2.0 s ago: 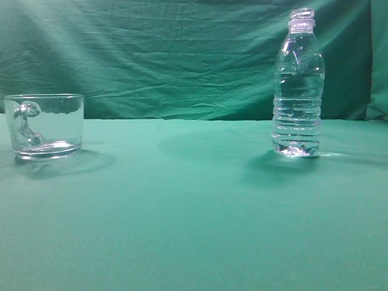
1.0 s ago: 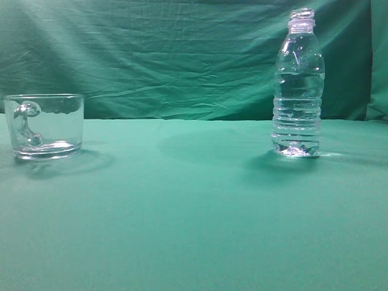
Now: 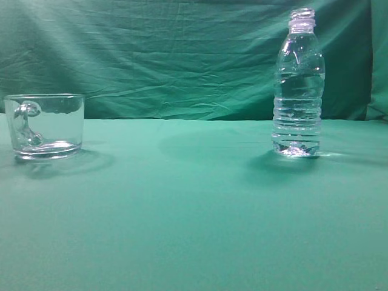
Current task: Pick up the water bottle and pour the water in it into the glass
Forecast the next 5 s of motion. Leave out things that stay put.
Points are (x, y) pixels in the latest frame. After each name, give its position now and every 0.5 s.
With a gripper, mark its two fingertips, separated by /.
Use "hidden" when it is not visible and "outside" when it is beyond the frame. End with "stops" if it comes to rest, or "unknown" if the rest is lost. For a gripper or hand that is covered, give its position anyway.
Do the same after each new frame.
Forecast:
clear plastic water bottle: (298, 85) (298, 85) (298, 85) (298, 85) (298, 85) (299, 85) (299, 85) (299, 85) (280, 68) (236, 39) (185, 23)
robot's right gripper: outside outside (354, 19)/(376, 20) (290, 58)/(338, 60) (273, 84)/(318, 87) (266, 98)/(305, 101) (272, 98)/(301, 100) (274, 99)/(299, 100) (256, 95)/(276, 93) (229, 46)/(246, 41) (175, 41)/(188, 32)

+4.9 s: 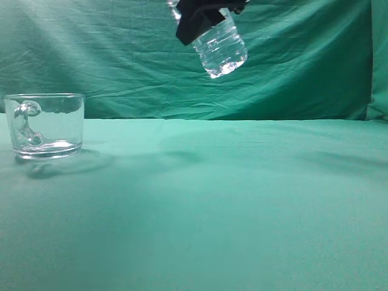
clear plastic water bottle: (198, 16) (145, 48) (119, 59) (107, 64) (103, 67) (110, 69) (112, 71) stops
robot's right gripper: (188, 33)/(201, 24) (141, 71)/(151, 59) (121, 82)/(128, 67) (112, 86)/(114, 69) (107, 89)/(105, 70) (118, 93)/(115, 75) (116, 92)/(112, 74) (118, 93)/(112, 75) stops

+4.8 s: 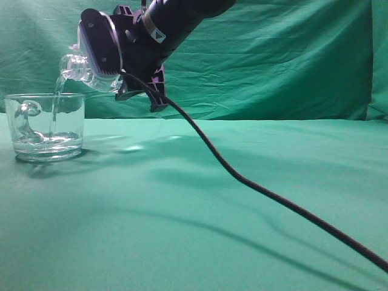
clear plastic water bottle: (113, 75) (114, 72) (125, 53) (159, 17) (210, 0) (274, 0) (328, 8) (301, 57) (287, 84) stops
robot's right gripper: (121, 94)/(114, 76) (120, 94)/(114, 76) (113, 91)/(122, 78) (134, 14)/(153, 12) outside outside (302, 9)/(320, 14) (274, 81)/(289, 83) (262, 103)/(274, 101) (257, 99)/(281, 101) (258, 66)/(287, 73)

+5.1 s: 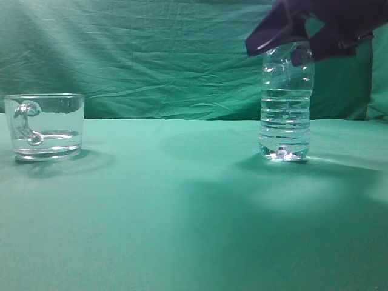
robot's right gripper: (260, 48)/(289, 57) outside outside stops

